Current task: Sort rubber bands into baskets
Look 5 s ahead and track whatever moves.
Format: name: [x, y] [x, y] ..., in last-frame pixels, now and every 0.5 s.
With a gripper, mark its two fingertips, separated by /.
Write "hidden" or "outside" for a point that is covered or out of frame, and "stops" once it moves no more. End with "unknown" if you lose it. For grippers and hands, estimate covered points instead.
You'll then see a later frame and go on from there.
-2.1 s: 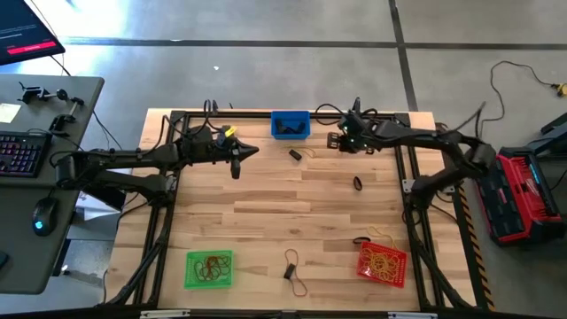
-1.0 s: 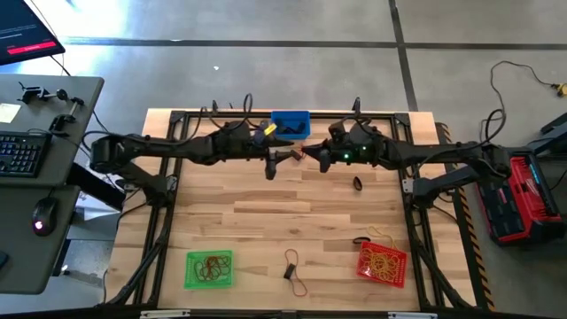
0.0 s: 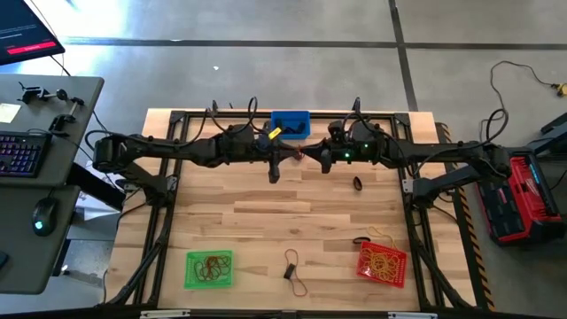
red rubber band: [299, 156] [279, 162] [262, 191] [241, 235] [217, 262] [212, 268] [210, 270] [208, 270] hidden [205, 271] [205, 271]
robot's left gripper: [299, 150]/[299, 151] [287, 148]/[287, 148] [262, 173]/[262, 173] [239, 229]/[239, 229] [215, 260]/[215, 260] [207, 269]/[207, 269] [200, 267]/[200, 268] [199, 267]/[200, 272] [224, 265]/[225, 265] [267, 241]/[267, 241] [284, 192]/[284, 192]
robot's right gripper: [300, 150]/[300, 150] [300, 152]/[301, 149] [301, 158]/[302, 155] [303, 171]/[303, 171] [304, 180]/[304, 180] [304, 181]/[304, 181] [304, 185]/[304, 185] [305, 188]/[305, 188] [311, 185]/[311, 185] [337, 186]/[337, 185] [353, 182]/[359, 178]

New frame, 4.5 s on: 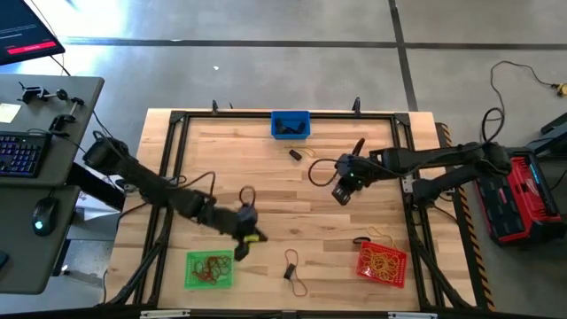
robot's left gripper: [267, 241]/[267, 241] [284, 192]/[284, 192] [284, 178]/[284, 178] [279, 174]/[279, 174] [277, 168]/[277, 168] [269, 156]/[269, 156] [267, 153]/[267, 153] [266, 151]/[266, 151] [266, 151]/[266, 151] [266, 152]/[266, 152] [261, 157]/[261, 157]
robot's right gripper: [337, 186]/[337, 185] [353, 182]/[359, 178] [354, 188]/[361, 185] [348, 182]/[349, 182] [318, 152]/[318, 152] [297, 128]/[297, 128] [294, 127]/[294, 127] [297, 128]/[298, 128] [295, 131]/[301, 128] [294, 125]/[295, 125] [289, 160]/[289, 160]

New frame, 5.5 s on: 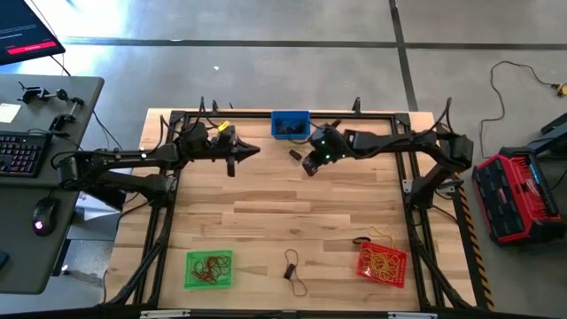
yellow rubber band: [300, 152] [300, 152] [300, 152] [301, 152] [306, 153] [310, 154] hidden hidden hidden [382, 268] [384, 272]
robot's right gripper: [305, 160]/[305, 160] [315, 153]/[320, 148] [311, 158]/[316, 153] [314, 157]/[315, 157] [311, 149]/[311, 149] [313, 153]/[313, 153] [336, 196]/[336, 196] [365, 243]/[365, 243] [390, 259]/[390, 259] [382, 263]/[382, 262] [380, 268]/[388, 261]

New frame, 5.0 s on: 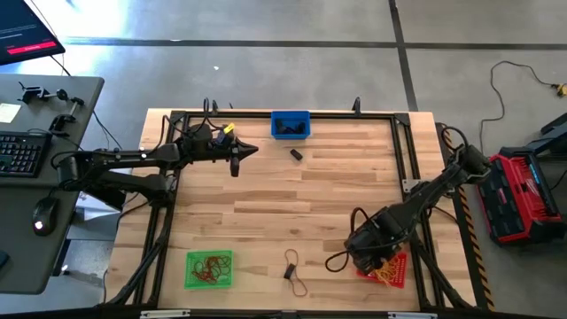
robot's left gripper: [258, 149]/[258, 149] [257, 148]/[257, 148] [257, 146]/[257, 146] [257, 146]/[257, 146] [257, 146]/[257, 146] [257, 146]/[257, 146] [257, 146]/[257, 146] [257, 145]/[257, 145] [254, 137]/[254, 137] stops
robot's right gripper: [380, 268]/[388, 261] [356, 238]/[362, 229] [352, 232]/[354, 222] [356, 244]/[357, 234] [359, 245]/[360, 236] [355, 243]/[355, 243] [335, 238]/[335, 238] [305, 187]/[305, 187] [290, 123]/[290, 123] [288, 114]/[288, 114] [289, 117]/[289, 117]

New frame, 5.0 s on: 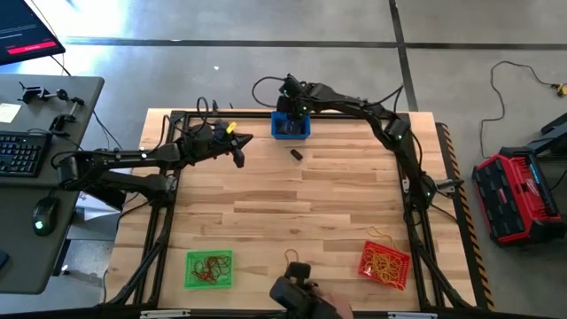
robot's left gripper: [253, 136]/[253, 136] [252, 137]/[252, 137] [252, 137]/[252, 137] [253, 137]/[253, 137] [253, 138]/[253, 138] [253, 138]/[253, 138] [253, 138]/[253, 138] [254, 141]/[254, 141] [258, 153]/[258, 153] [258, 157]/[258, 157] [257, 152]/[257, 152]
robot's right gripper: [289, 117]/[289, 117] [289, 123]/[289, 123] [286, 124]/[288, 118] [289, 121]/[292, 116] [287, 123]/[288, 122] [285, 122]/[285, 122] [279, 128]/[279, 128] [278, 148]/[278, 148] [292, 171]/[292, 171] [302, 221]/[302, 221] [306, 248]/[306, 246]

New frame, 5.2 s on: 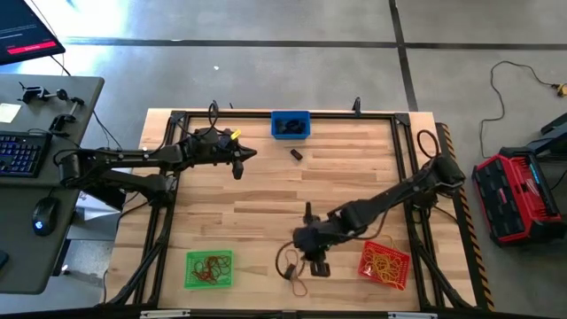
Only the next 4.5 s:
robot's left gripper: [257, 153]/[257, 153] [257, 155]/[257, 155] [257, 155]/[257, 155] [257, 155]/[257, 155] [257, 155]/[257, 155] [256, 153]/[256, 153] [254, 139]/[254, 139] [249, 131]/[249, 131] stops
robot's right gripper: [303, 258]/[302, 252] [300, 272]/[297, 263] [295, 275]/[291, 267] [288, 272]/[286, 266] [282, 255]/[282, 254] [272, 214]/[272, 214] [280, 153]/[280, 153] [301, 117]/[301, 117] [301, 118]/[301, 118] [298, 122]/[302, 119]

